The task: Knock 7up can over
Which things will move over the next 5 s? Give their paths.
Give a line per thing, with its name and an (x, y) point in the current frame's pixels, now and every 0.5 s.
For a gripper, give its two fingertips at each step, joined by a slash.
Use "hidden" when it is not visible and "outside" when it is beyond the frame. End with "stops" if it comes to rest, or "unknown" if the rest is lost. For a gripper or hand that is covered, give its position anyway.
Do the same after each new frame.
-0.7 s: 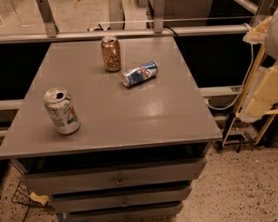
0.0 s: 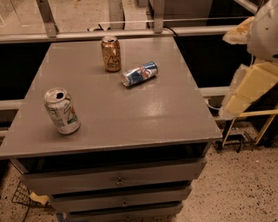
robot gripper: (223, 115)/(224, 38) (176, 116)/(178, 39) (129, 117)/(133, 41) (97, 119)/(103, 46) (95, 126)/(103, 61) (93, 132)/(103, 75) (83, 132)/(94, 79) (67, 128)/(78, 75) (53, 122)/(63, 76) (46, 117)/(54, 81) (47, 112)/(51, 88)

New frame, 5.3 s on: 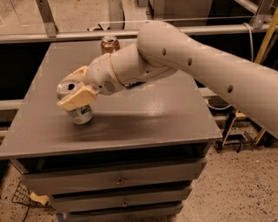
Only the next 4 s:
white and green 7up can: (75, 102) (86, 94) (94, 95) (92, 102) (89, 108) (87, 112) (86, 112) (82, 115) (82, 114)
robot gripper: (59, 105)/(62, 82) (72, 99)/(71, 77) (83, 103)/(78, 80) (79, 113)/(75, 89) (76, 122)/(73, 99) (73, 128)/(71, 105) (73, 129)/(70, 105) (79, 137)/(75, 90) (88, 136)/(84, 89)

